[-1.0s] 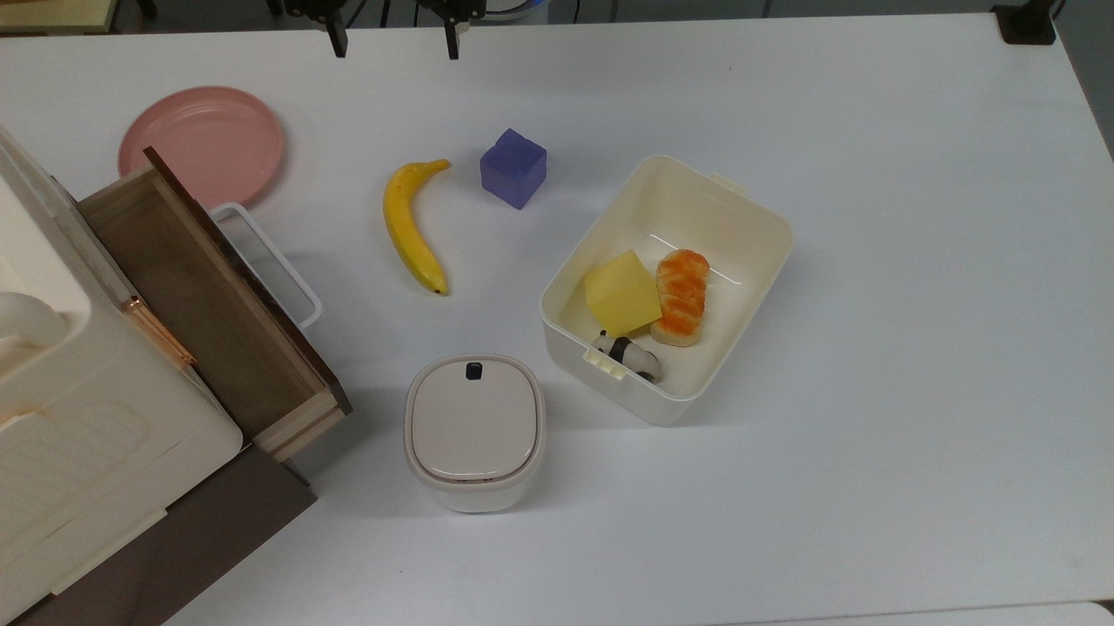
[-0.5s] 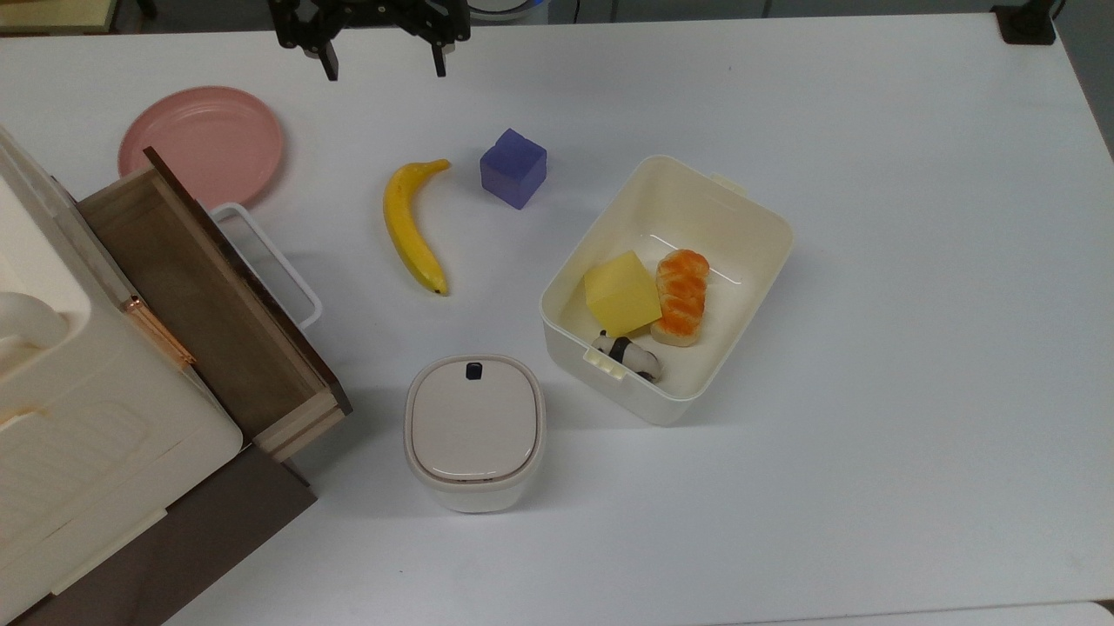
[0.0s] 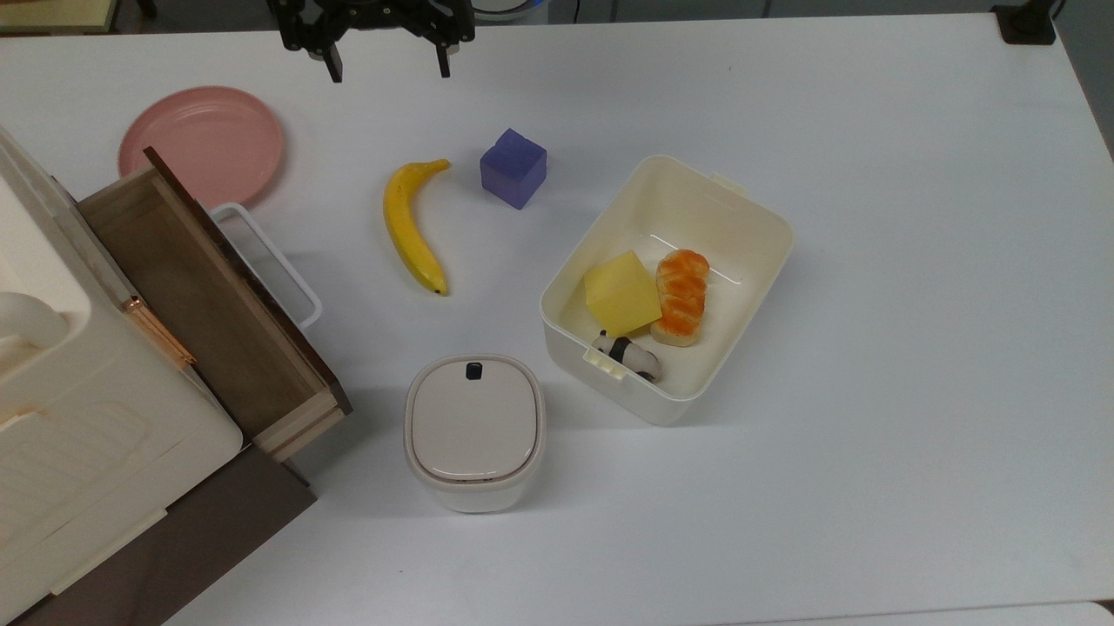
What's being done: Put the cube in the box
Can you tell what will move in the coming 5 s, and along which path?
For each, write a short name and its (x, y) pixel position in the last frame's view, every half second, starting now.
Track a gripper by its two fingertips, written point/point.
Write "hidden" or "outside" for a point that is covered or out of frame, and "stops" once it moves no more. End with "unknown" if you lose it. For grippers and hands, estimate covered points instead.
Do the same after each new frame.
purple cube: (513, 169) (513, 169) (513, 169) (513, 169) (513, 169) (513, 169) (513, 169) (513, 169) (513, 169) (514, 164) (524, 141)
gripper: (342, 74)/(441, 69) (341, 82)/(438, 75) (343, 113)/(436, 103) (372, 113)/(462, 93) (395, 123)/(468, 76) (435, 133)/(496, 82) (446, 163)/(498, 115) (462, 171)/(506, 123) (487, 182)/(526, 134) (496, 180)/(519, 153) (492, 147)/(522, 121)

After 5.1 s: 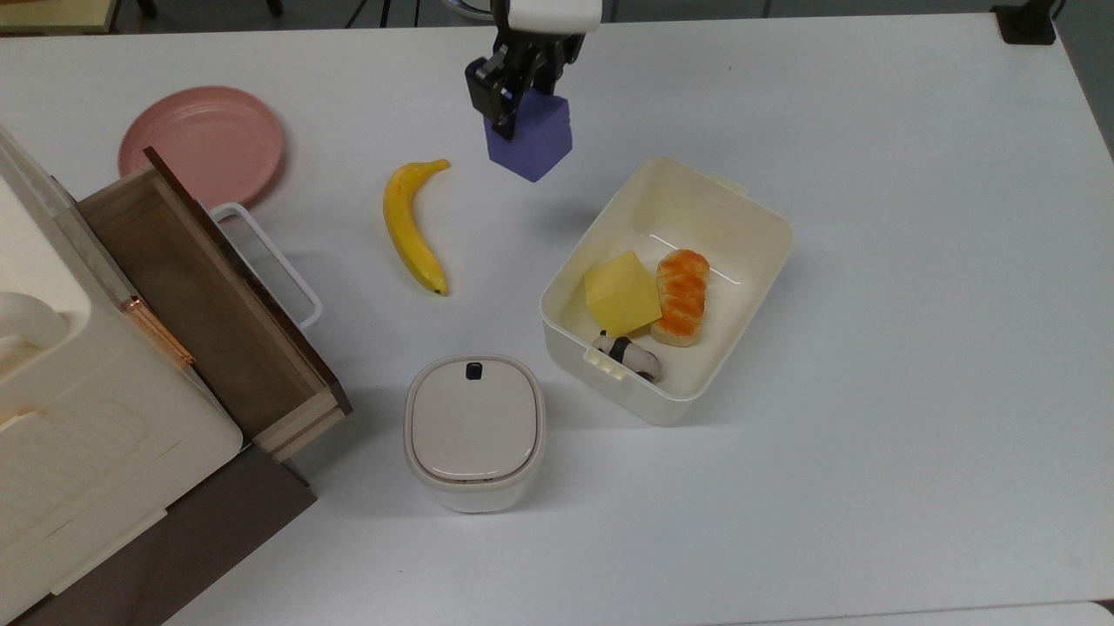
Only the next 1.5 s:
purple cube: (527, 134) (615, 203) (680, 286) (699, 306)
gripper: (503, 131)/(537, 104) (596, 180)/(632, 155) (644, 277)/(698, 244) (544, 206)/(623, 182)

